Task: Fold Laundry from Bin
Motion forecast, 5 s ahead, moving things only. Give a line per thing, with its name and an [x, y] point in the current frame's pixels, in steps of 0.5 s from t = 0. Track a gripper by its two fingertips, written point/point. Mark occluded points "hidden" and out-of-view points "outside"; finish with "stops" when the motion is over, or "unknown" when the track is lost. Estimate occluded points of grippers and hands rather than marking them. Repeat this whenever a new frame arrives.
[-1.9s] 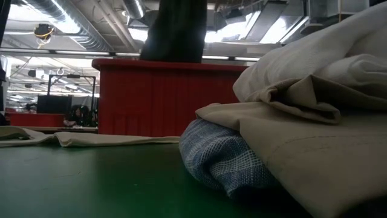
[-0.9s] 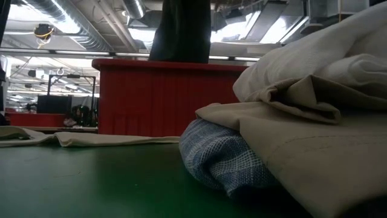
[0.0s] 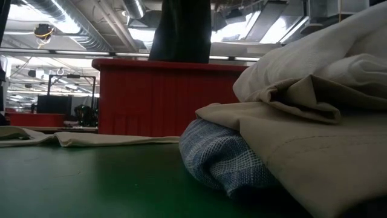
dark green button-up shirt: [183, 29] [184, 29] [181, 29] [194, 29] [198, 29] [200, 29] [202, 29] [206, 30] stops

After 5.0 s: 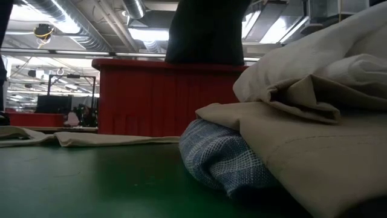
dark green button-up shirt: [207, 30] [206, 30] [207, 30] [205, 30] [202, 29] [118, 21] [70, 35] [68, 47] [75, 56] [74, 74] [178, 104]

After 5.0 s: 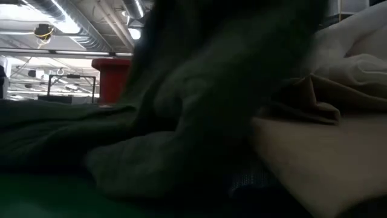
dark green button-up shirt: [178, 104] [173, 104] [165, 101] [159, 99] [158, 101] [160, 102] stops
robot's left gripper: outside outside [245, 26]/[245, 26] [252, 27]/[253, 25] [251, 24]/[253, 20] [238, 13]/[240, 9] [233, 13]/[235, 8] [230, 23]/[234, 16] [225, 39]/[228, 34] [183, 15]/outside outside
robot's right gripper: outside outside [310, 4]/[310, 5] [334, 44]/[334, 44] [336, 46]/[336, 46] [346, 46]/[341, 46] [354, 44]/[348, 45] [356, 44]/[347, 45] [347, 45]/[339, 45] [323, 39]/[313, 40] [333, 23]/[316, 30]

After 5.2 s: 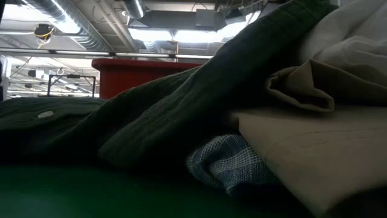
dark green button-up shirt: [161, 104] [161, 104] [161, 104] [161, 104] [162, 104] [164, 103] [168, 99] [169, 98] [172, 98] [169, 96] [127, 85]
robot's left gripper: outside outside outside outside outside outside outside [96, 90]/[68, 82] [144, 161]/[142, 175] [94, 151]/[94, 151] outside
robot's right gripper: [311, 4]/[296, 13] outside outside outside/[288, 1] [342, 21]/[310, 29] [351, 9]/[334, 15] outside outside outside outside outside

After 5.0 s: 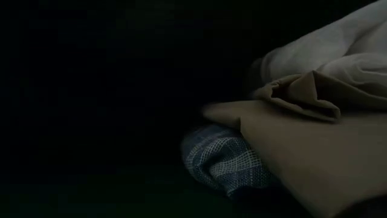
dark green button-up shirt: [127, 85] [127, 85] [151, 93] [174, 102] [193, 109] stops
robot's left gripper: outside outside outside outside outside outside outside [107, 21]/[107, 17] [90, 74]/[90, 70] [100, 90]/[102, 82] [95, 108]/[98, 96]
robot's right gripper: outside outside outside outside outside outside outside outside/[346, 0] [306, 16]/[292, 25] stops

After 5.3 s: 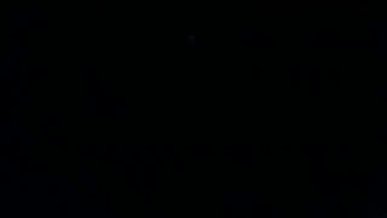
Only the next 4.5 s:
dark green button-up shirt: [193, 109] [193, 109] [193, 109] [193, 109] [206, 119] [224, 133] [224, 133] [224, 134] [226, 136] [227, 137]
robot's left gripper: [79, 124]/[78, 114] [81, 133]/[80, 130] [79, 108]/[79, 108] [91, 85]/[91, 85] [76, 89]/[76, 91] [76, 91]/[78, 94] [70, 89]/[71, 93] [68, 88]/[68, 92] [73, 91]/[74, 94] [70, 89]/[71, 92]
robot's right gripper: [306, 14]/[291, 24] [303, 13]/[288, 23] [301, 13]/[287, 23] [301, 13]/[287, 23] [307, 14]/[293, 25] [313, 16]/[298, 26] [336, 30]/[322, 38] [301, 51]/[302, 57] [306, 78]/[307, 82] [314, 82]/[314, 82]

